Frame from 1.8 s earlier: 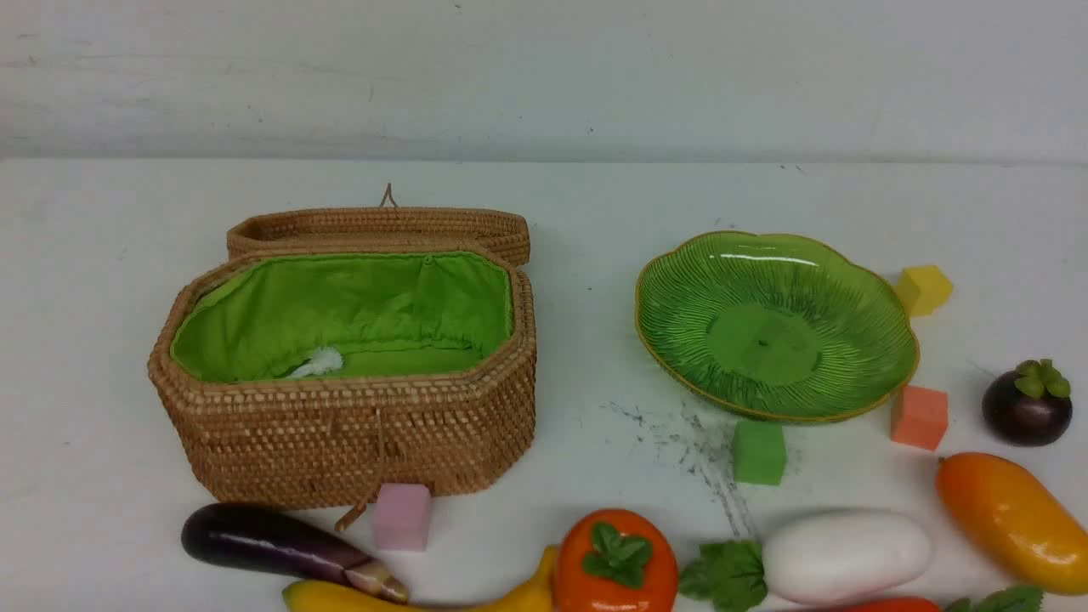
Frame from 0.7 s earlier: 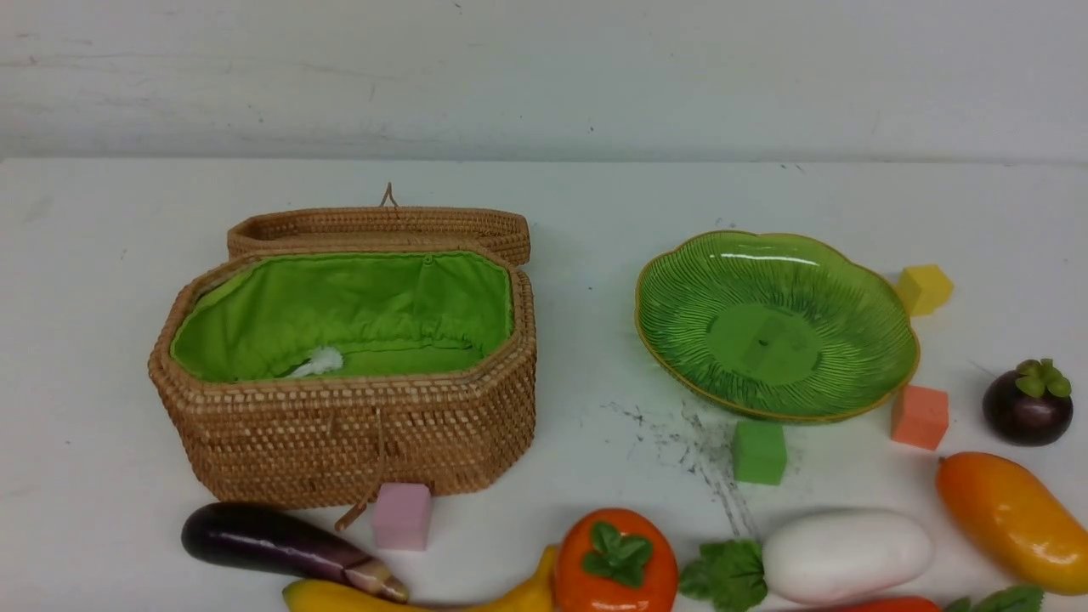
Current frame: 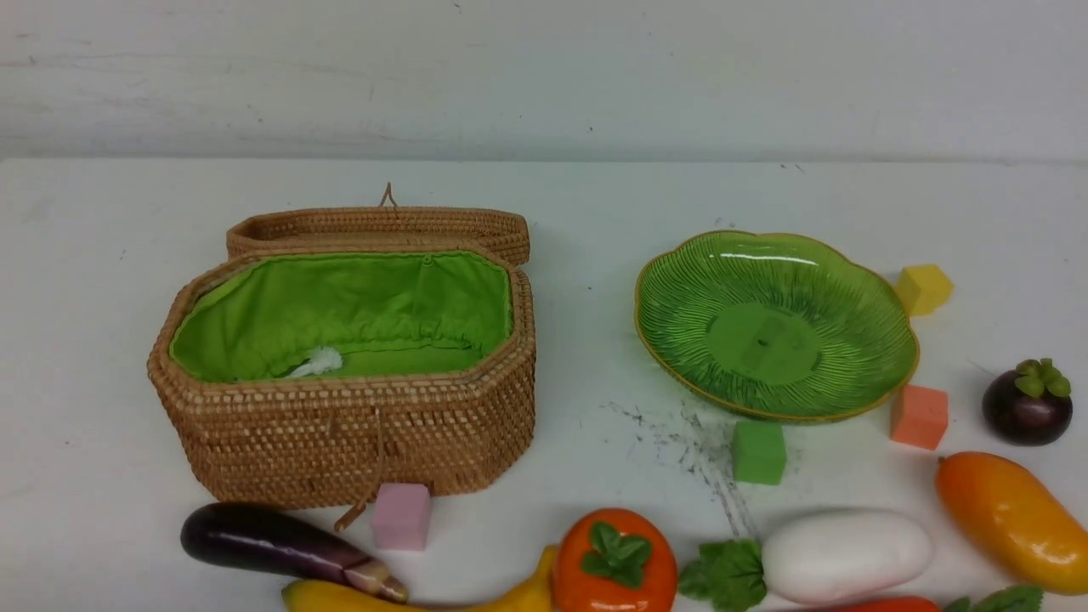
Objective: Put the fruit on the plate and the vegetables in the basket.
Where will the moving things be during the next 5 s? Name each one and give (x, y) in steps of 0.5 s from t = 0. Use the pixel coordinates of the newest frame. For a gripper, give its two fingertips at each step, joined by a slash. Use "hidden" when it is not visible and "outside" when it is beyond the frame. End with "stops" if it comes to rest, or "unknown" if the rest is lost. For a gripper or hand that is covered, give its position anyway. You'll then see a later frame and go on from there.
yellow banana: (425, 605) (425, 605) (425, 605) (425, 605) (425, 605) (425, 605) (425, 605) (425, 605) (428, 605) (420, 602) (405, 575)
robot's left gripper: outside outside outside (88, 457)/(134, 451) (316, 576)/outside (479, 575)/outside (485, 598)/outside (481, 609)/outside (500, 610)/outside outside (481, 610)/outside

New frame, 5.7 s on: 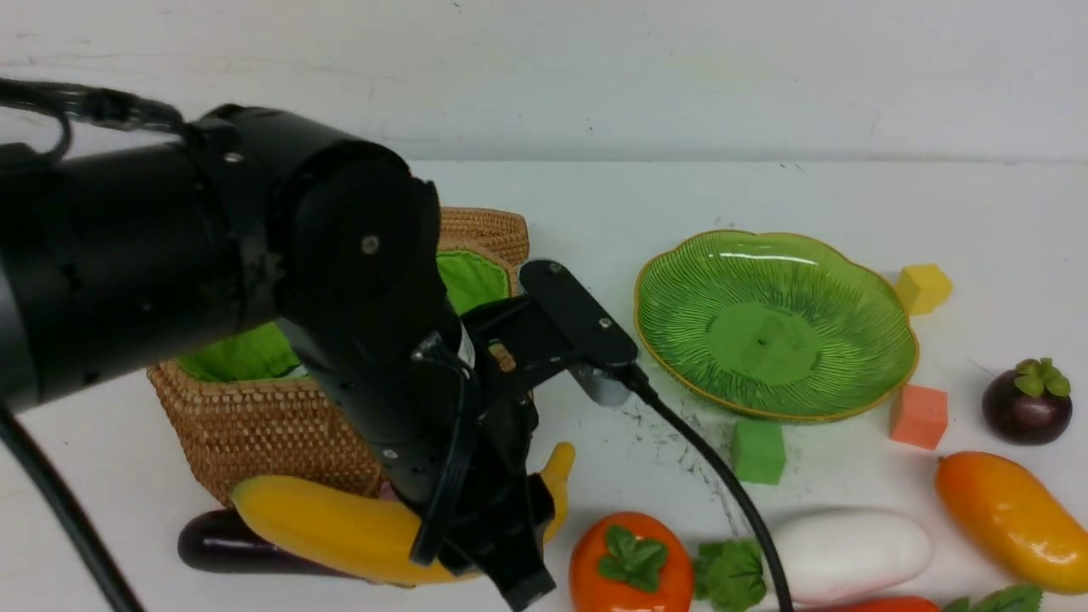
yellow banana: (391, 532) (556, 370) (702, 260) (756, 344) (751, 357) (749, 364) (756, 351) stops
robot's left gripper: (492, 516)/(518, 564) (597, 305)/(621, 351) (785, 265)/(796, 307) (824, 348)/(831, 388) (812, 387)/(819, 425) (813, 382)/(823, 419) (809, 350)/(834, 427) (724, 203)/(759, 275) (433, 126)/(475, 197) (245, 546)/(310, 593) (279, 546)/outside

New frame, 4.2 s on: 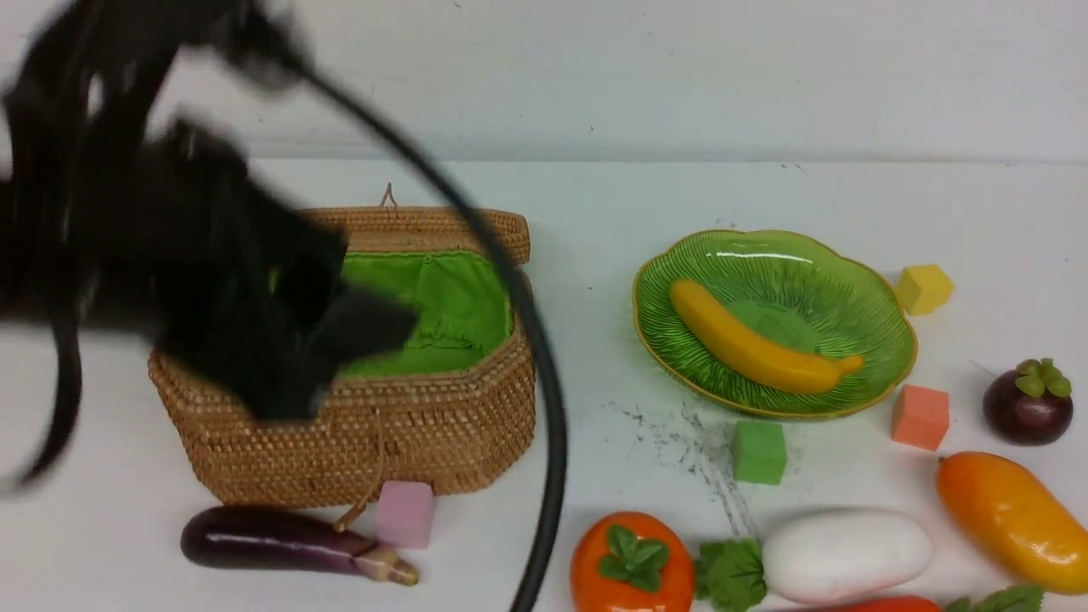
purple eggplant: (291, 544) (291, 544) (291, 546) (290, 561) (286, 582) (280, 586) (303, 487) (332, 372) (344, 321) (353, 345) (367, 360)
robot's left gripper: (343, 241)/(402, 306) (234, 538)/(285, 599) (308, 530)/(324, 603) (328, 517)/(335, 585) (329, 553)/(335, 610) (291, 567)/outside (243, 361)/(257, 420) (356, 238)/(362, 287) (389, 252)/(401, 297) (354, 223)/(400, 307) (317, 253)/(366, 292)

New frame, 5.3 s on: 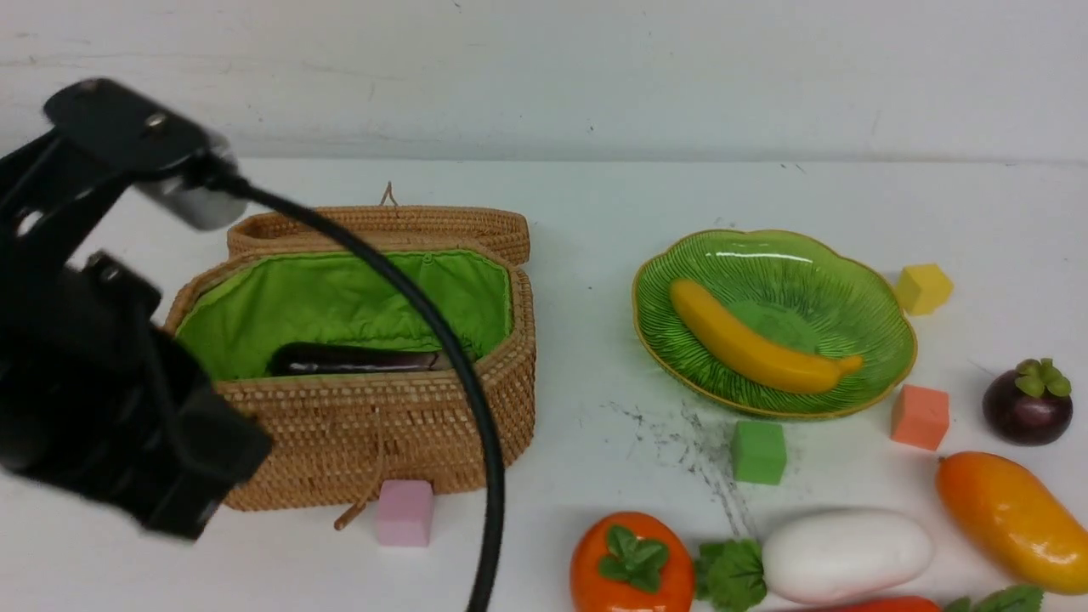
robot's left gripper: (243, 445)/(243, 445) outside (155, 556)/(155, 556) (156, 551)/(156, 551) (149, 476)/(149, 476) outside outside outside stops

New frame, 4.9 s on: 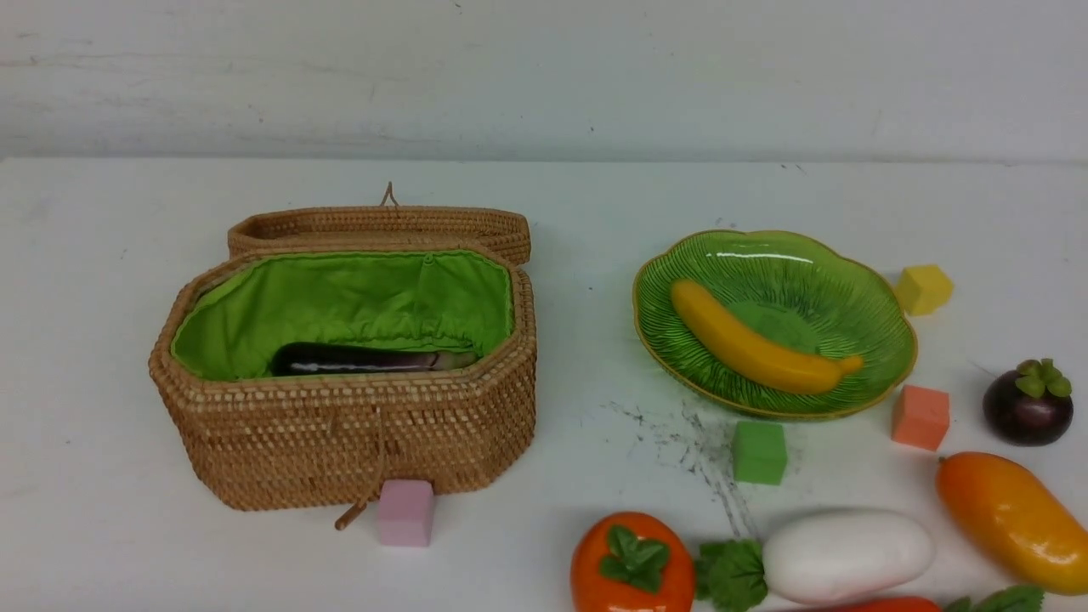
dark purple mangosteen: (1027, 405) (1027, 405) (1027, 405) (1027, 405) (1027, 405) (1027, 405) (1027, 405) (1027, 405) (1006, 364) (899, 158) (734, 275)
robot's right gripper: outside outside outside outside outside outside (1014, 361)/outside (1009, 369)/outside (985, 402)/(1060, 422) (863, 156)/(934, 164) (708, 276)/(764, 282)

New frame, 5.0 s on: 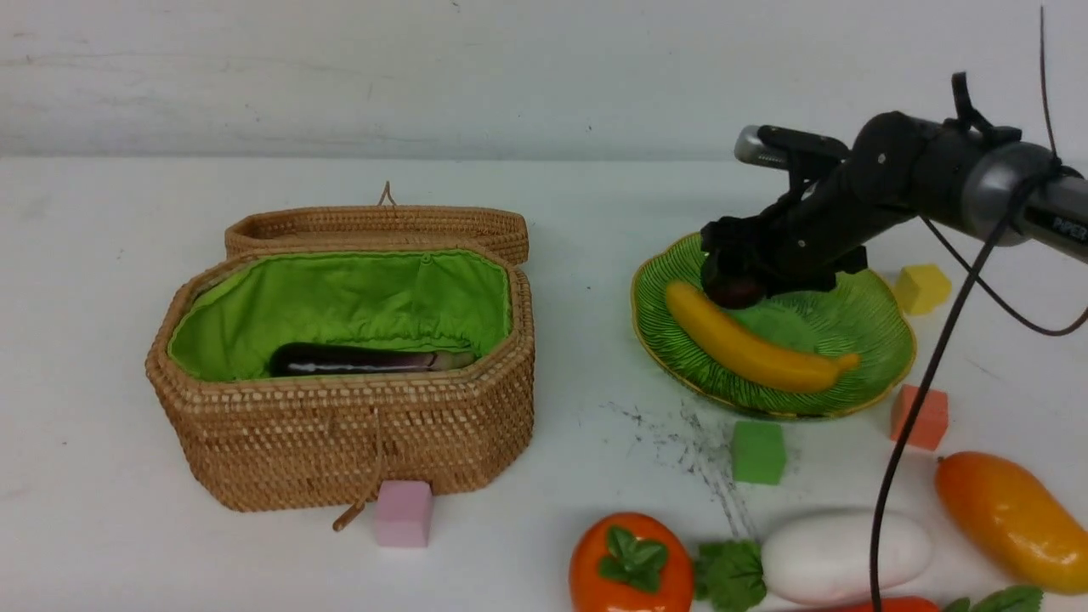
orange mango: (1015, 520) (1015, 520) (1015, 520) (1015, 520) (1015, 520) (1009, 517) (993, 486) (920, 416) (846, 346) (801, 304) (797, 303)
robot's right gripper: (708, 276)/(764, 282) (702, 284)/(768, 293) (724, 275)/(794, 277) (798, 289)/(875, 283) (967, 470)/(1055, 442) (958, 525)/(1035, 513) (957, 465)/(1033, 454) (805, 225)/(868, 213) (762, 285)/(822, 278) (768, 277)/(838, 270) (875, 439)/(913, 386)

